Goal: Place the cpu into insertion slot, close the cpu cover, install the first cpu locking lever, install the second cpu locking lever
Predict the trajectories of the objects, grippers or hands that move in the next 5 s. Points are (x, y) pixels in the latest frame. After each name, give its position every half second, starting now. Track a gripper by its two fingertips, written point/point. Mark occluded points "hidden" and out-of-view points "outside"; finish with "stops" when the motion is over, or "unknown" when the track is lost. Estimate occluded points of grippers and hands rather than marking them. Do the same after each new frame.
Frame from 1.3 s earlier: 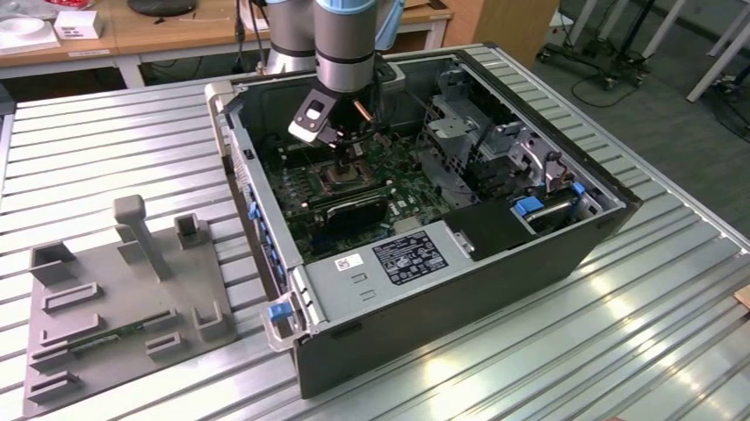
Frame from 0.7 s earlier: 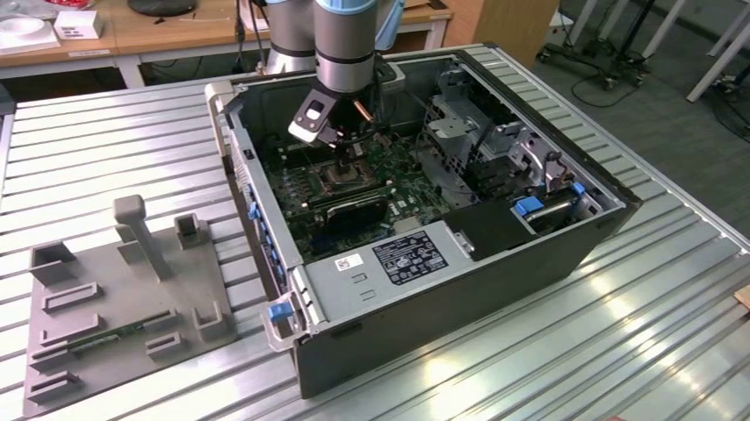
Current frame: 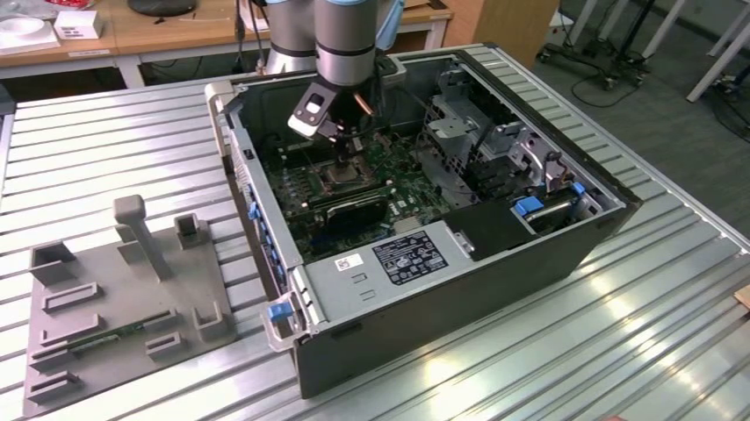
gripper: (345, 171)/(345, 170) (345, 168)/(345, 168) (345, 168)/(345, 168) (345, 168)/(345, 168) (345, 166)/(345, 166) (345, 162)/(345, 162) (345, 160)/(345, 159) (345, 158)/(345, 158) (346, 154)/(345, 154) (346, 150)/(346, 150) (346, 148)/(346, 148)

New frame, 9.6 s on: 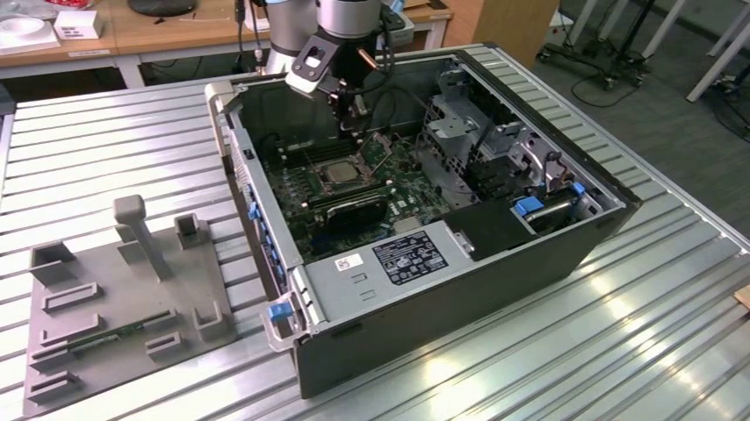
gripper: (346, 143)/(346, 143) (349, 142)/(349, 142) (352, 142)/(351, 141) (354, 141)/(354, 141) (357, 140)/(357, 140) (361, 139)/(361, 139) (369, 137)/(369, 137) (376, 136)/(376, 135) (383, 134)/(382, 134) stops

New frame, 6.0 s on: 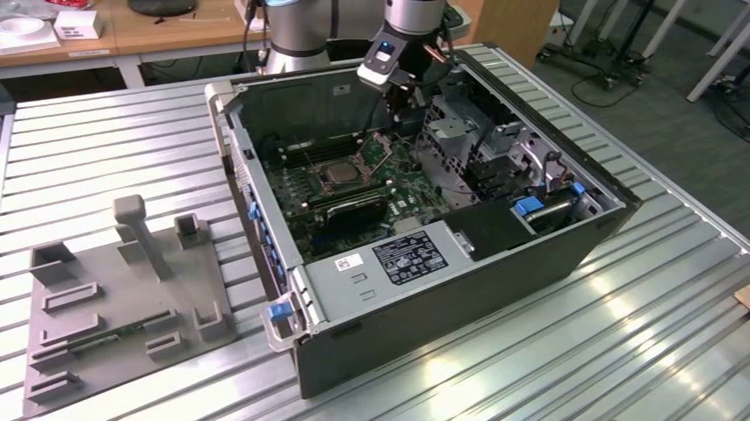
gripper: (396, 132)/(396, 132) (397, 134)/(397, 134) (397, 138)/(397, 138) (397, 140)/(396, 140) (396, 142)/(396, 141) (396, 142)/(396, 142) (395, 142)/(395, 142) (393, 143)/(393, 142) (391, 143)/(391, 143) (388, 145)/(388, 144) (384, 146)/(384, 146)

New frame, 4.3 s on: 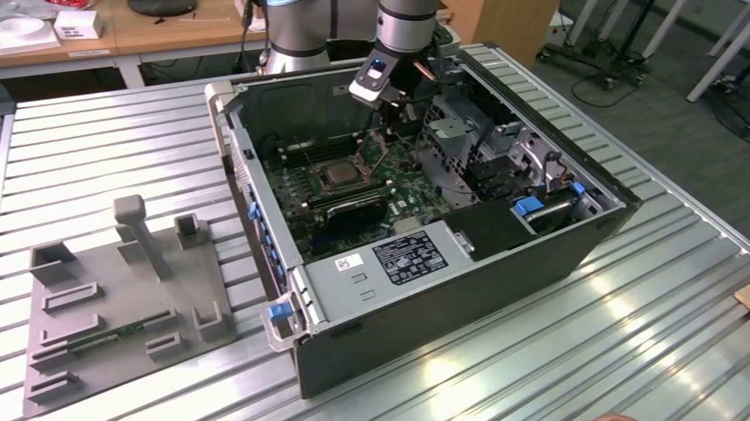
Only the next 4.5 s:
metal CPU socket cover: (371, 152) (369, 152) (367, 152) (364, 152) (359, 154) (351, 161) (341, 173) stops
gripper: (389, 144)/(389, 144) (385, 146)/(385, 145) (381, 147)/(381, 147) (376, 149)/(376, 149) (372, 151)/(371, 151) (367, 153)/(366, 153) stops

